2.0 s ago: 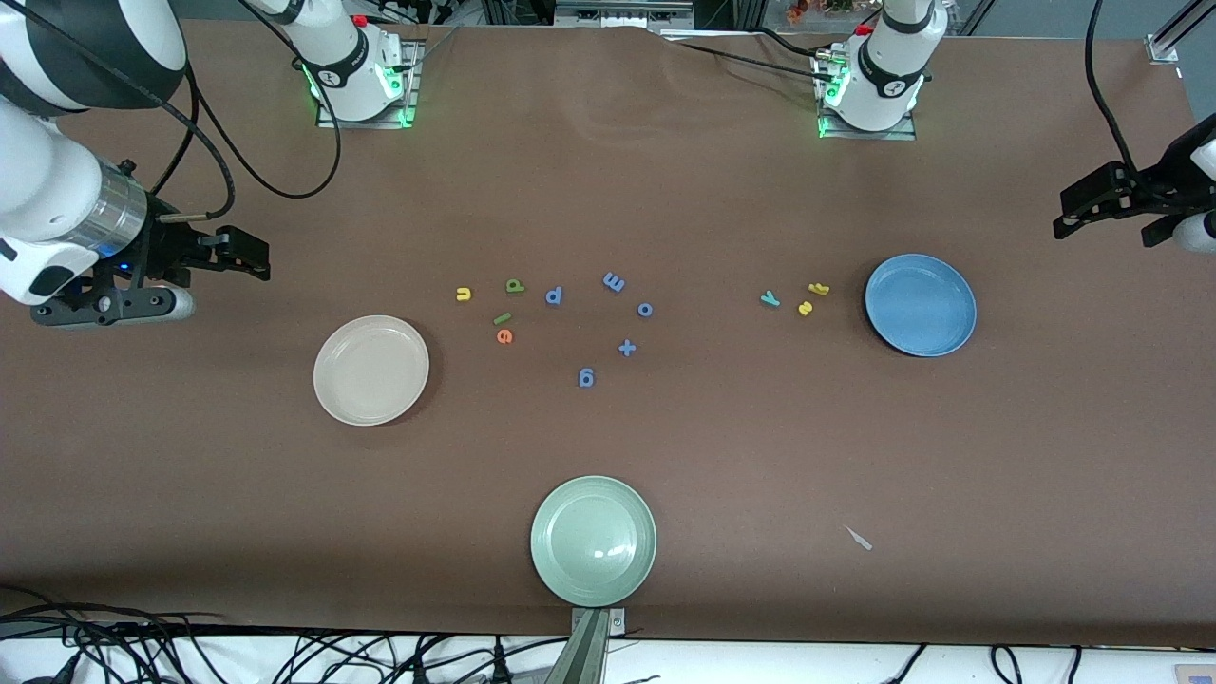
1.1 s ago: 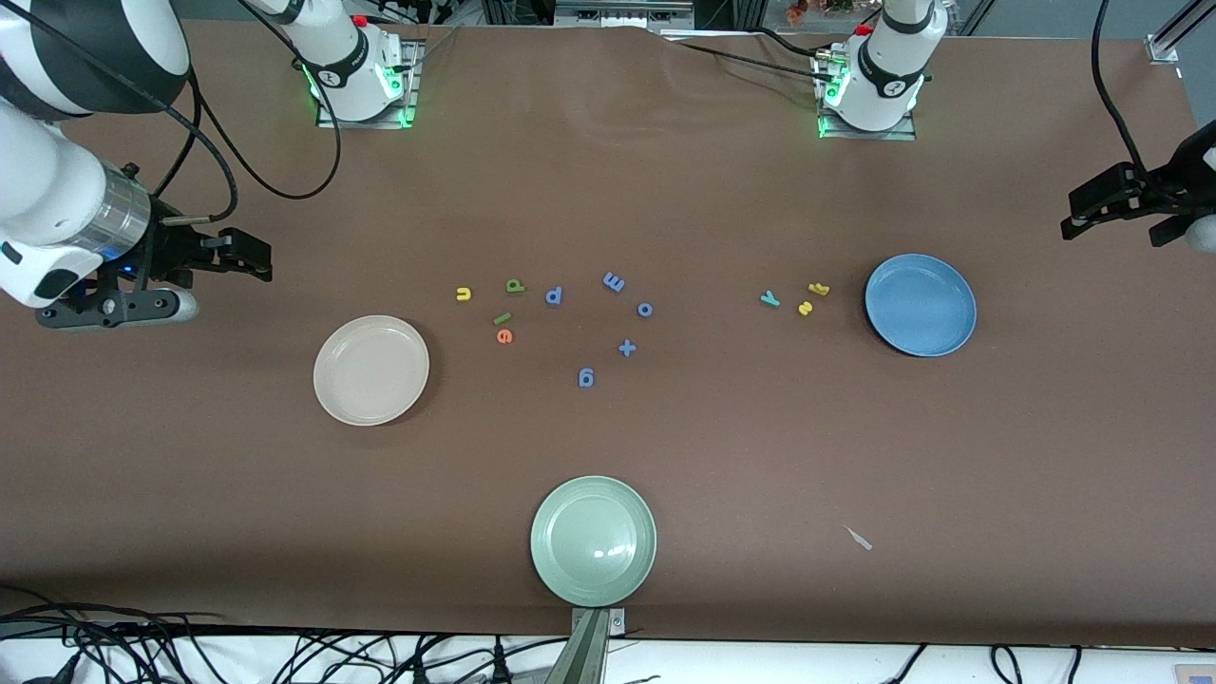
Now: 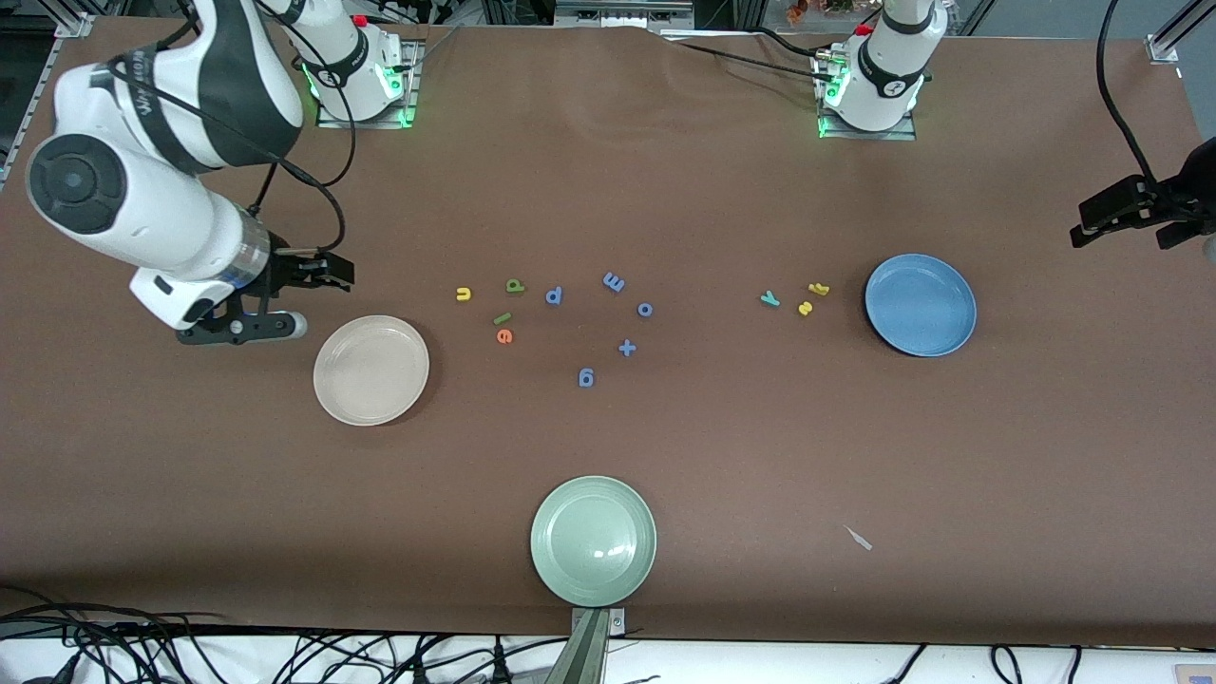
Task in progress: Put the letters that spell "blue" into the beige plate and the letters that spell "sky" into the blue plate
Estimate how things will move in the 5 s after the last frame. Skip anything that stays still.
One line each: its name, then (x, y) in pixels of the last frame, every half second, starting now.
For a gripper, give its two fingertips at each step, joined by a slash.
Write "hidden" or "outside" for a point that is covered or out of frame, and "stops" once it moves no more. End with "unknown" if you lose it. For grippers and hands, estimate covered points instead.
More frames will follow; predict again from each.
yellow letter k: (819, 289) (819, 289) (819, 289) (819, 289) (819, 289) (819, 289) (819, 289) (819, 289) (819, 289) (819, 289) (846, 293)
robot's left gripper: (1075, 239)/(1155, 240) (1067, 245)/(1145, 243) (1007, 284)/(1076, 272) (966, 333)/(1023, 313) (887, 350)/(930, 320) (836, 330)/(864, 293) (827, 326)/(844, 289) (823, 317)/(836, 280) (821, 307)/(833, 271) (818, 303)/(826, 277) (818, 293)/(821, 284)
robot's right gripper: (280, 292)/(345, 286) (346, 295)/(405, 293) (394, 289)/(449, 289) (425, 277)/(475, 278) (441, 290)/(487, 291) (444, 293)/(489, 293) (450, 293)/(484, 293) (455, 292)/(480, 293) (458, 294)/(473, 294) (453, 297)/(466, 297) (382, 318)/(396, 316)

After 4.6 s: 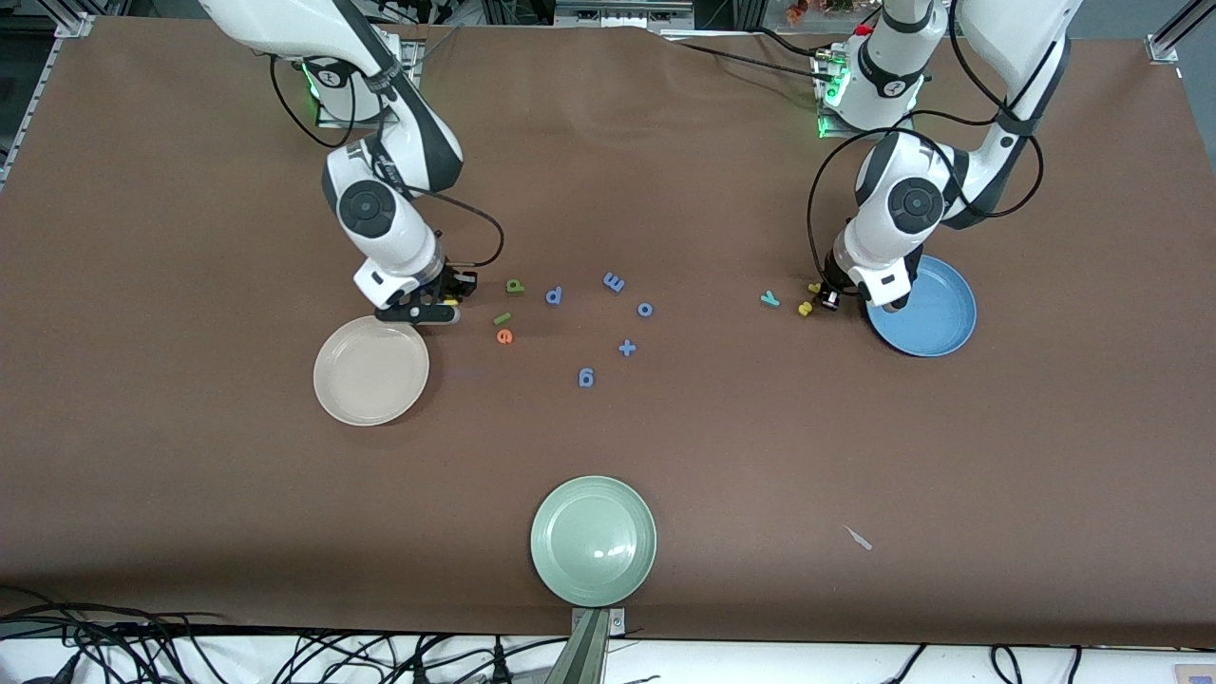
yellow letter u: (452, 298) hidden hidden (393, 344) stops
yellow letter k: (819, 289) (853, 294) (887, 298) (925, 296) (924, 292) hidden hidden (916, 291) stops
robot's left gripper: (817, 302)/(825, 277) (818, 293)/(820, 286) (849, 307)/(851, 302) (931, 302)/(933, 298) (932, 304)/(941, 287) (880, 314)/(896, 283) (825, 325)/(838, 294) (800, 316)/(815, 289) stops
robot's right gripper: (445, 298)/(459, 298) (373, 321)/(388, 320) (359, 323)/(399, 319) (423, 301)/(464, 305) (472, 290)/(509, 303) (500, 283)/(532, 301) (497, 278)/(529, 297) (503, 278)/(528, 292) (508, 279)/(527, 290) (508, 277)/(524, 286) (463, 291)/(481, 299)

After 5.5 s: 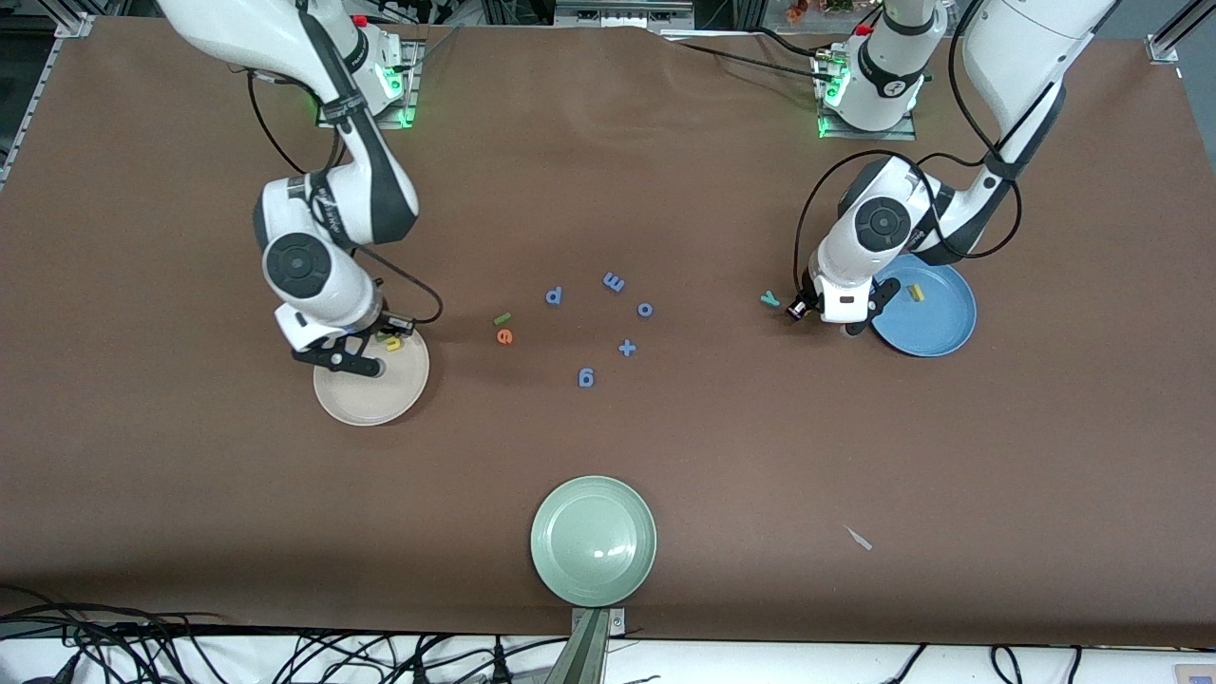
orange letter e: (504, 336) (504, 336) (504, 336) (504, 336) (504, 336) (504, 336) (504, 336) hidden hidden hidden (412, 378)
robot's left gripper: (795, 313)/(810, 296) (800, 317)/(814, 301) (800, 317)/(813, 303) (805, 320)/(814, 310) (837, 331)/(847, 320) (904, 327)/(915, 318) (898, 308)/(910, 299) (880, 315)/(903, 296) (827, 312)/(847, 289) (790, 315)/(806, 291) (774, 315)/(789, 291)
robot's right gripper: (375, 328)/(396, 333) (351, 339)/(394, 347) (424, 322)/(466, 335) (477, 314)/(514, 329) (485, 319)/(520, 334) (491, 328)/(520, 340) (500, 333)/(518, 340) (489, 336)/(502, 340) (393, 355)/(409, 357) (373, 356)/(405, 359) (398, 341)/(437, 349)

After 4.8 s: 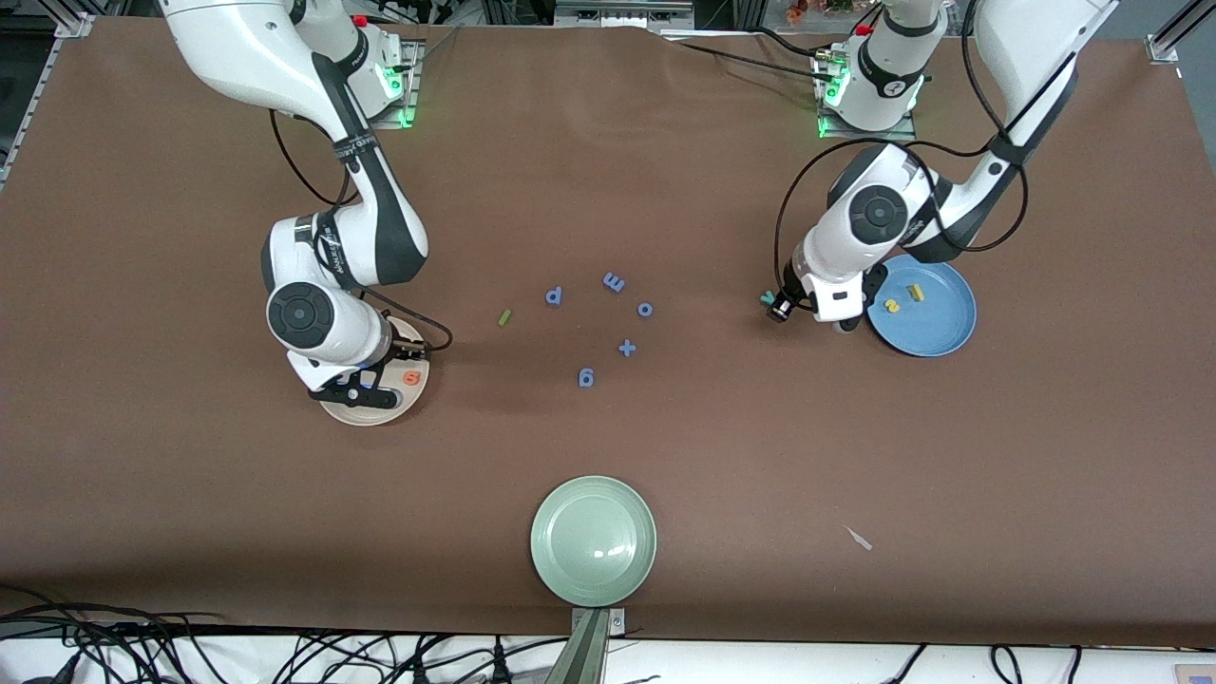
green letter l: (504, 317) (504, 317) (504, 317) (504, 317) (470, 328) (425, 343) (395, 355) stops
teal letter y: (769, 298) (769, 298) (769, 298) (765, 297) (817, 306) (889, 320) (933, 327) (920, 321) stops
robot's left gripper: (773, 312)/(789, 288) (770, 314)/(785, 291) (768, 310)/(778, 295) (768, 308)/(776, 297) (781, 315)/(783, 311) (860, 332)/(863, 328) (950, 333)/(953, 329) (930, 327)/(942, 314) (942, 354)/(968, 325) (992, 354)/(1027, 326) (1011, 351)/(1061, 320)
robot's right gripper: (381, 349)/(420, 354) (444, 321)/(481, 333) (487, 305)/(521, 317) (492, 305)/(518, 314) (496, 312)/(513, 318) (486, 321)/(490, 323) (386, 340)/(391, 341) (369, 343)/(396, 348) (335, 345)/(389, 356) (297, 337)/(356, 346) (251, 317)/(319, 320)

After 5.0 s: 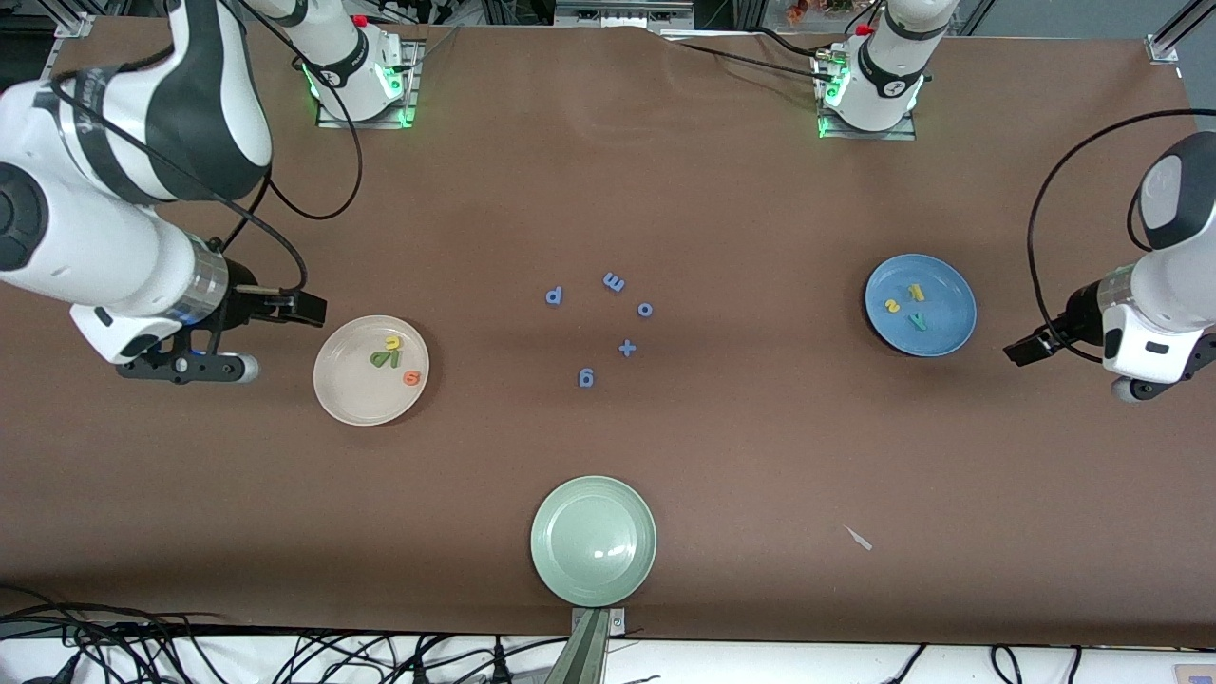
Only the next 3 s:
robot's left gripper: (1009, 351)/(1059, 320) (1001, 301)/(1061, 274) (1016, 253)/(1087, 234) (1027, 210)/(1103, 195) (1030, 206)/(1104, 194) (1032, 208)/(1107, 196) (1022, 216)/(1097, 205)
robot's right gripper: (250, 316)/(318, 319) (188, 283)/(258, 282) (157, 250)/(228, 249) (156, 261)/(227, 260) (150, 266)/(221, 265) stops

